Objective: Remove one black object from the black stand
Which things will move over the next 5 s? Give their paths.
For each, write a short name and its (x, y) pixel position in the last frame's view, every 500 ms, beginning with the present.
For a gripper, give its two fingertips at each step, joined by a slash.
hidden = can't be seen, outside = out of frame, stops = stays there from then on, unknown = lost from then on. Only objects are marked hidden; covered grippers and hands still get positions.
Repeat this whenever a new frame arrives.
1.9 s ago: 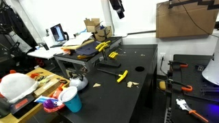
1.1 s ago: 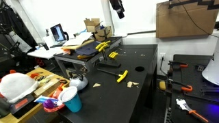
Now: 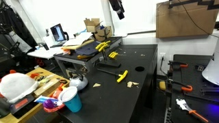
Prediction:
gripper: (122, 14)/(122, 19) (120, 15)/(119, 20) (117, 19)/(115, 24) (114, 25)/(110, 31) (113, 30)/(107, 35) (112, 33)/(104, 38) (113, 36)/(104, 39) (113, 37)/(102, 39) (113, 38)/(102, 39) (110, 37)/(99, 38) (109, 36)/(98, 36)

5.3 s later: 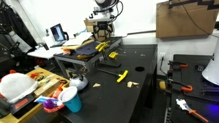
yellow-handled black T hex key: (108, 48) (108, 48) (108, 48) (108, 48) (108, 48) (109, 48) (108, 48) (106, 44) (103, 40) (99, 40) (100, 46)
gripper: (109, 37)/(99, 37) (111, 38)/(101, 38) (112, 39)/(103, 39) (112, 42)/(103, 42) (110, 43)/(106, 43) (109, 43)/(108, 43) (108, 44)/(106, 44) (105, 40)/(104, 40) (102, 36)/(101, 36) (99, 35)/(97, 35) (100, 40)/(98, 41)

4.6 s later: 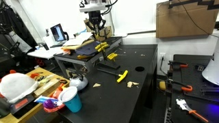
yellow-handled black T hex key: (99, 40) (100, 47) (100, 53) (99, 55) (98, 56) (97, 58) (96, 60) (97, 59) (99, 57) (101, 59) (101, 61)
gripper: (99, 36)/(97, 36) (100, 42)/(98, 42) (99, 47)/(97, 47) (97, 50)/(95, 50) (96, 52)/(94, 53) (95, 53)/(94, 54) (95, 55)/(93, 56) (96, 55)/(95, 56) (100, 52)/(98, 52) (104, 54)/(102, 55) (102, 57)/(100, 58)

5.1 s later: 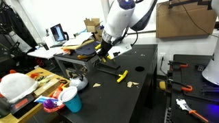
yellow-handled black T hex key: (101, 61) (102, 64) (104, 70) (105, 72) (106, 74) stops
gripper: (102, 58)/(100, 58) (104, 60)/(102, 61) (104, 61)/(101, 63) (109, 62)/(100, 66) (115, 67)/(103, 71) (111, 60)/(98, 63) (112, 40)/(100, 44) (115, 33)/(105, 38) (116, 28)/(106, 34) (116, 26)/(106, 31) (115, 24)/(105, 28)

